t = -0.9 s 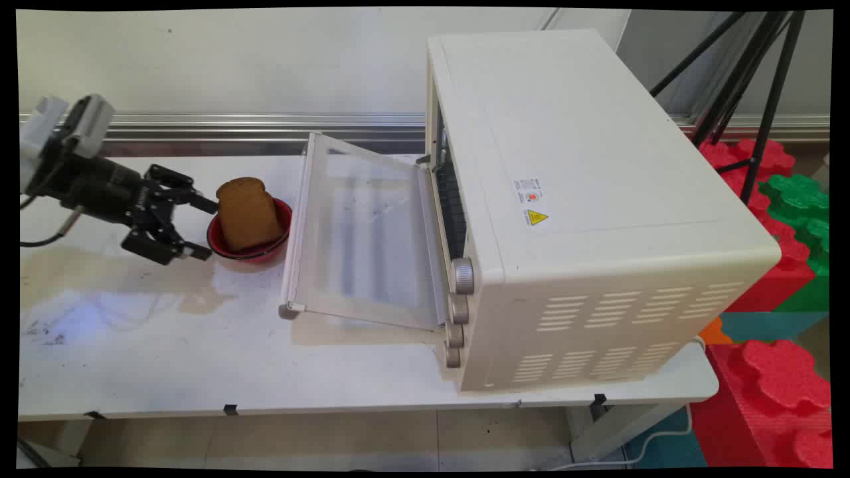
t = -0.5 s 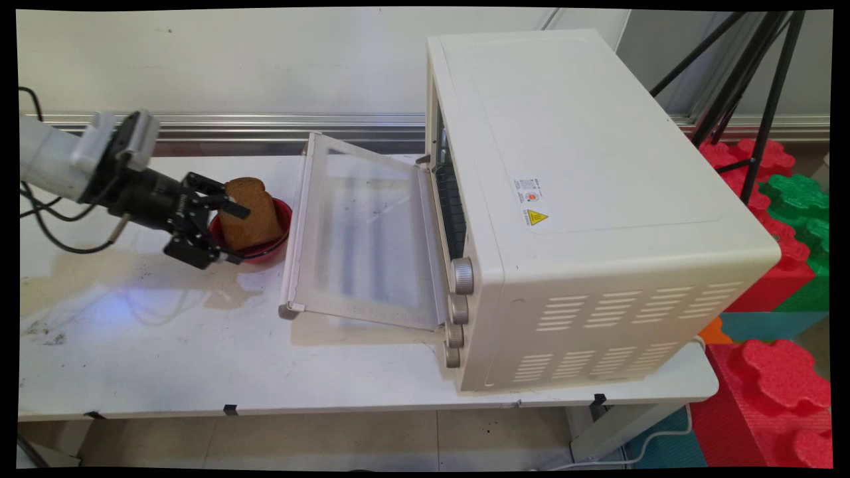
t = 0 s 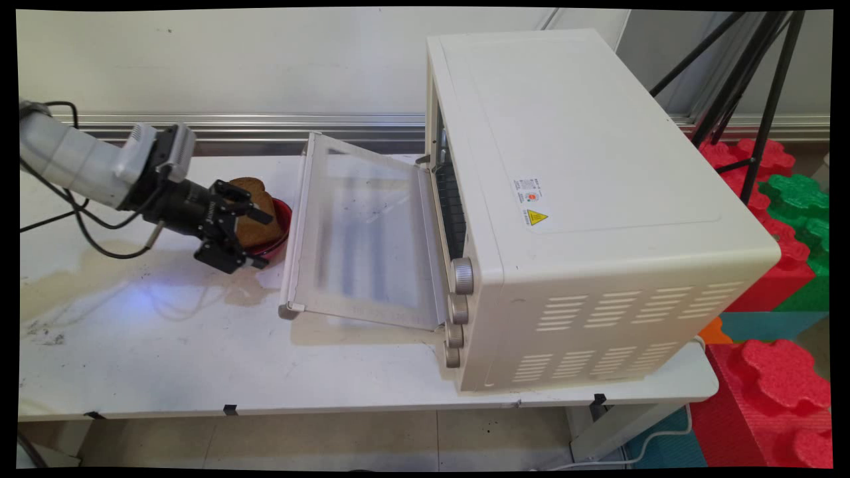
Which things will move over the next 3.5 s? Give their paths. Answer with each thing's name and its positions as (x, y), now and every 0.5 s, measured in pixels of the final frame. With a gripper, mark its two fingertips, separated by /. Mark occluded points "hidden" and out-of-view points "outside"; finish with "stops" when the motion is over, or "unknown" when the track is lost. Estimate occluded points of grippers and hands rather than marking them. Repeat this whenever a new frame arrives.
glass toaster oven door: (364, 234) (364, 234) (365, 232) (366, 231) (367, 230) (373, 222) (380, 214) (385, 207)
black robot gripper: (271, 219)/(266, 264) (285, 220)/(281, 264) (288, 223)/(284, 255) (290, 225)/(288, 244) (292, 227)/(291, 234) (302, 209)/(301, 216) (312, 191)/(311, 198) (320, 177)/(319, 183)

